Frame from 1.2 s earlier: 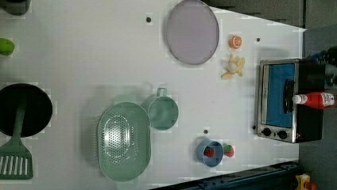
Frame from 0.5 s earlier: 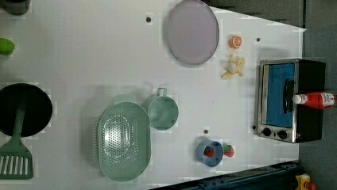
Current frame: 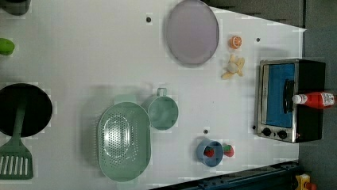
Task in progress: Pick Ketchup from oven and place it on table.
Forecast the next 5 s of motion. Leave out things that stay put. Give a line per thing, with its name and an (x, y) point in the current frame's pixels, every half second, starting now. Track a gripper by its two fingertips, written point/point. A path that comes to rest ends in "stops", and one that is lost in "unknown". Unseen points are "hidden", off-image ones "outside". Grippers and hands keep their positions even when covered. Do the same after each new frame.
red ketchup bottle: (316, 100) (316, 100) (316, 100) (316, 99) (316, 100) (320, 100) (332, 96) hidden (300, 80) (232, 102) (218, 108)
black robot gripper: outside outside (326, 94)/(325, 116) (324, 92)/(324, 115) (322, 91)/(323, 114) (323, 94)/(323, 112) outside outside (297, 62)/(313, 76) (225, 89)/(244, 103) (214, 97)/(228, 111)

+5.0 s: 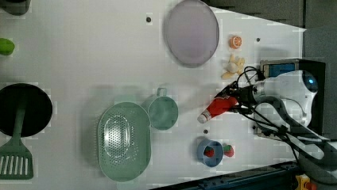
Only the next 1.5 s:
red ketchup bottle: (219, 108) (211, 110) (211, 107) (211, 105)
black robot gripper: (215, 97)/(229, 110) (208, 98)/(221, 114) outside outside

